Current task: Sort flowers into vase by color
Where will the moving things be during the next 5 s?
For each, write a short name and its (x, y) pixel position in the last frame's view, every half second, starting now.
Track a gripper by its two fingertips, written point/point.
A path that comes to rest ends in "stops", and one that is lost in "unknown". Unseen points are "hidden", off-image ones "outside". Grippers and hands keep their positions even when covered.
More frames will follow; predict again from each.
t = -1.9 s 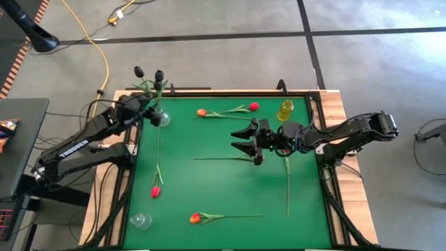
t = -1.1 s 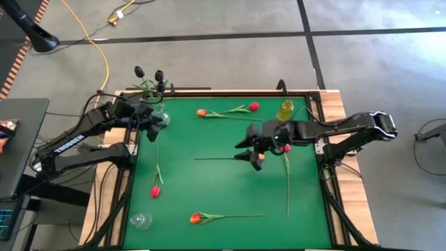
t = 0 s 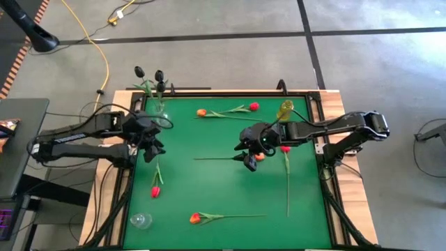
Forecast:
orange tulip: (233, 158) (233, 158) (233, 158) (233, 158) (232, 157) (232, 140) (232, 114) (231, 115) (233, 116) stops
robot's left gripper: (163, 147)/(165, 152) (164, 157)/(165, 163) (191, 159)/(191, 166) (218, 155)/(219, 162) (224, 157)/(225, 163) (225, 142)/(225, 142) (226, 117)/(226, 117) (225, 123)/(225, 123) (228, 122)/(228, 122) stops
robot's right gripper: (233, 160)/(235, 151) (233, 162)/(234, 153) (233, 164)/(234, 155) (245, 165)/(246, 156) (245, 163)/(248, 154) (249, 152)/(253, 143) (242, 141)/(246, 130) (235, 125)/(236, 113) (230, 124)/(230, 113) (229, 123)/(229, 112) (229, 118)/(229, 111)

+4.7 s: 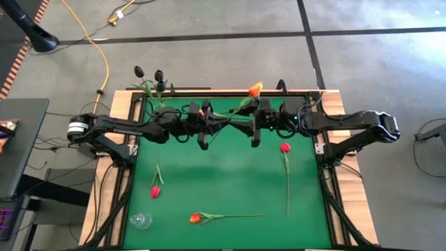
orange tulip: (234, 114) (234, 112) (245, 106) (286, 82) (296, 74) (294, 74) (292, 75) (292, 81) (289, 90) (285, 96) (285, 97)
robot's left gripper: (230, 120)/(230, 120) (230, 120)/(230, 120) (231, 119)/(232, 124) (222, 127)/(224, 132) (220, 126)/(224, 131) (220, 125)/(223, 130) (220, 125)/(223, 130) (220, 126)/(223, 131) (220, 126)/(223, 131) (218, 128)/(222, 133) (217, 129)/(220, 135)
robot's right gripper: (229, 122)/(229, 111) (229, 116)/(229, 113) (237, 109)/(237, 109) (283, 81)/(283, 81) (292, 78)/(292, 78) (291, 78)/(292, 77) (290, 78)/(291, 78) (288, 85)/(289, 84) (287, 89)/(291, 87) (287, 105)/(296, 100) (279, 127)/(285, 121)

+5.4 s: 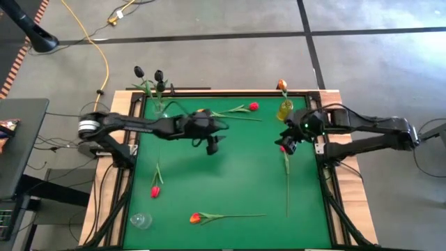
orange tulip: (226, 116) (226, 116) (226, 116) (226, 116) (226, 116) (226, 118) (221, 123) (216, 129) (212, 135) stops
robot's left gripper: (224, 128)/(225, 136) (228, 115)/(229, 122) (221, 113)/(221, 119) (225, 115)/(224, 121) (219, 115)/(219, 122) (219, 118)/(219, 118) (218, 119)/(218, 119) (209, 130)/(209, 130) (203, 135)/(203, 135) (204, 138)/(204, 138) (205, 138)/(205, 138)
robot's right gripper: (275, 143)/(280, 136) (273, 157)/(279, 150) (266, 170)/(271, 161) (265, 171)/(270, 163) (265, 171)/(270, 163) (264, 172)/(269, 163) (262, 169)/(267, 161) (255, 170)/(256, 158) (243, 151)/(244, 138) (235, 147)/(237, 135) (232, 143)/(234, 135)

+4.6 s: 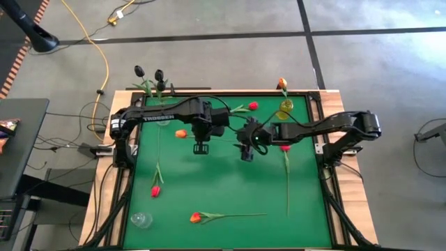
orange tulip: (212, 137) (212, 138) (213, 138) (215, 139) (222, 140) (237, 123) (262, 97) (241, 105) (236, 106) (238, 104) (242, 113)
robot's left gripper: (204, 138)/(204, 139) (206, 138)/(206, 139) (207, 138)/(207, 139) (208, 139)/(208, 140) (213, 136)/(211, 143) (209, 100)/(207, 111) (224, 101)/(222, 112) (242, 118)/(238, 126) (243, 115)/(241, 122) (243, 118)/(243, 118) (244, 125)/(244, 125)
robot's right gripper: (233, 146)/(236, 135) (232, 142)/(234, 135) (234, 144)/(235, 140) (234, 146)/(234, 146) (240, 150)/(240, 149) (248, 136)/(248, 135) (259, 123)/(259, 123) (241, 132)/(241, 131) (240, 132)/(240, 131) (240, 133)/(239, 131) (238, 135)/(237, 130)

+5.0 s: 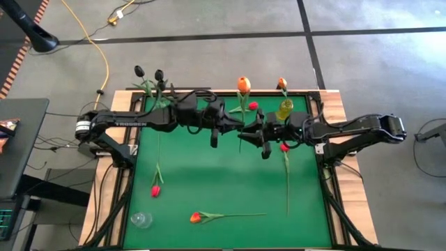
orange tulip: (242, 113) (242, 113) (249, 110) (276, 88) (301, 71) (309, 68) (303, 69) (297, 70) (291, 81) (290, 86) (290, 86)
robot's left gripper: (244, 125)/(244, 125) (244, 125)/(244, 125) (244, 125)/(244, 130) (243, 125)/(243, 132) (243, 124)/(243, 131) (243, 123)/(243, 129) (242, 121)/(243, 127) (242, 121)/(243, 128) (241, 124)/(242, 131) (241, 126)/(241, 133) (225, 149)/(225, 155)
robot's right gripper: (238, 135)/(237, 130) (238, 135)/(237, 131) (242, 130)/(242, 130) (274, 106)/(274, 105) (294, 88)/(294, 88) (299, 82)/(299, 82) (293, 83)/(293, 83) (290, 85)/(292, 84) (293, 87)/(295, 86) (294, 91)/(296, 90) (287, 103)/(288, 101)

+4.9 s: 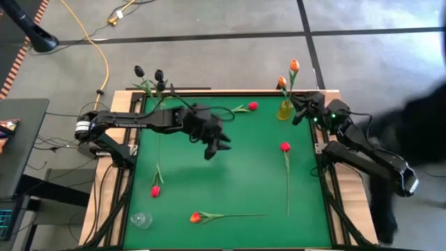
orange tulip: (224, 217) (224, 217) (224, 217) (224, 217) (225, 216) (227, 215) (228, 200) (259, 160) (294, 107) (303, 97) (313, 92)
robot's left gripper: (230, 142)/(230, 148) (220, 157)/(219, 164) (213, 164)/(211, 171) (208, 171)/(204, 178) (207, 172)/(203, 179) (209, 171)/(206, 178) (210, 170)/(207, 177) (212, 165)/(209, 172) (223, 147)/(223, 154) (229, 134)/(230, 141) (230, 127)/(232, 133)
robot's right gripper: (289, 99)/(291, 97) (272, 142)/(272, 140) (253, 191)/(253, 188) (235, 224)/(234, 216) (233, 219)/(233, 210) (237, 222)/(237, 217) (241, 204)/(241, 204) (263, 171)/(263, 170) (290, 118)/(290, 118) (301, 109)/(301, 109) (307, 101)/(307, 101)

